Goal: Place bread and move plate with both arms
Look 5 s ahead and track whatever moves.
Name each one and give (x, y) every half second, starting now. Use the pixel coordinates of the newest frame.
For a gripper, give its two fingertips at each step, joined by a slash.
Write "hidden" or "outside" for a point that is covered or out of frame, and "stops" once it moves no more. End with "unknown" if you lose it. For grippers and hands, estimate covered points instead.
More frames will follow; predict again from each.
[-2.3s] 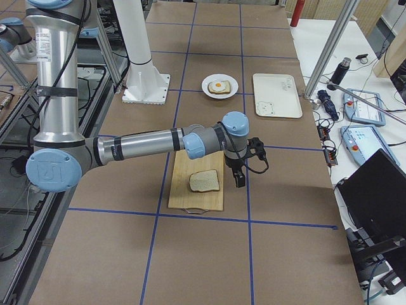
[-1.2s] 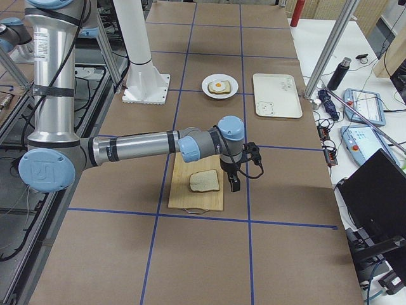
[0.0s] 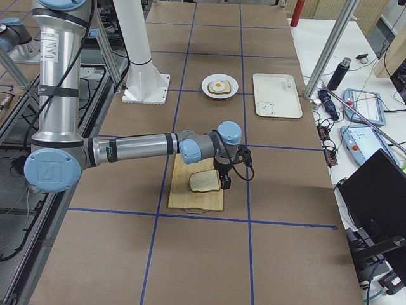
plain bread slice: (204, 181) (204, 181) (204, 181) (204, 181) (204, 181) (204, 181) (204, 182) (204, 179) (204, 174) (204, 170) hidden
robot's right gripper: (217, 170)/(223, 187) (216, 176)/(222, 194) (215, 180)/(220, 196) (213, 184)/(217, 199) (212, 184)/(216, 198) (212, 185)/(215, 197) (212, 188)/(213, 196) (212, 187)/(212, 188) (214, 183)/(214, 184) (217, 170)/(217, 170) (231, 139)/(231, 139)

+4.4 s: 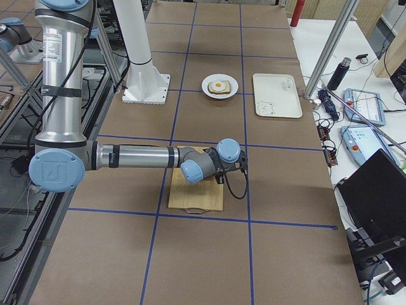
plain bread slice: (204, 170) hidden hidden hidden hidden hidden hidden hidden hidden (218, 83) (218, 83)
robot's right gripper: (216, 174)/(216, 174) (229, 145)/(229, 146) (235, 107)/(235, 108) (228, 82)/(228, 82) (221, 77)/(221, 77) (218, 80)/(218, 80) (219, 80)/(219, 80) (222, 78)/(222, 79) (224, 80)/(224, 80) (224, 82)/(224, 83) (223, 85)/(223, 86)

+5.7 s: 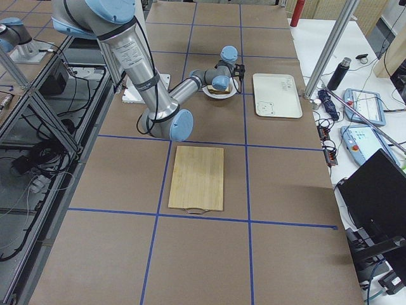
robot's left gripper: outside/(227, 1) (228, 13)/(231, 15) (225, 37)/(229, 38) (219, 60)/(223, 62) (218, 71)/(222, 70) (216, 73)/(218, 72) (214, 74)/(215, 73) (212, 77)/(213, 76) (212, 79)/(213, 78) stops
robot's right gripper: (223, 82)/(223, 90) (232, 87)/(230, 100) (240, 97)/(239, 112) (238, 118)/(239, 133) (236, 126)/(236, 141) stops

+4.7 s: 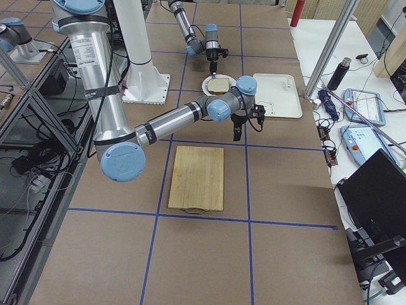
plain bread slice: (218, 85) (218, 85) (221, 84) (228, 84) (240, 84) (256, 86) (264, 87) (273, 89) stops
round white plate: (219, 86) (219, 86) (222, 86) (230, 85) (241, 85) (255, 87) (264, 88) (273, 90) stops
toast with fried egg: (219, 87) (219, 87) (221, 87) (229, 86) (241, 86) (256, 88) (264, 90) (273, 91) stops
robot's left gripper: (212, 81)/(213, 80) (212, 80)/(212, 80) (213, 79)/(213, 79) (218, 79)/(218, 79) (229, 79)/(229, 78) (242, 81)/(242, 81) (254, 83)/(255, 83) (257, 87)/(258, 87) (258, 88)/(259, 88) (258, 89)/(262, 86) (251, 79)/(261, 73)
robot's right gripper: (236, 125)/(236, 140) (236, 126)/(236, 141) (236, 125)/(236, 141) (235, 127)/(235, 142) (234, 129)/(234, 144) (231, 131)/(230, 147) stops

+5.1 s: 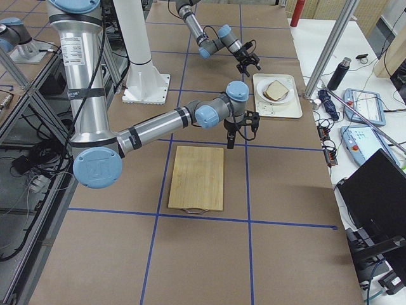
robot's left gripper: (248, 76)/(258, 71) (238, 62)/(245, 58) (241, 40)/(244, 43) (244, 17)/(242, 25) (235, 9)/(233, 14) (227, 7)/(224, 13) (225, 7)/(222, 13) (225, 7)/(222, 12) (226, 4)/(223, 9) stops
robot's right gripper: (231, 132)/(230, 148) (232, 131)/(231, 147) (234, 132)/(233, 148) (237, 140)/(237, 157) (232, 159)/(233, 177) (229, 161)/(231, 179) (230, 158)/(234, 176) (224, 163)/(227, 181) stops

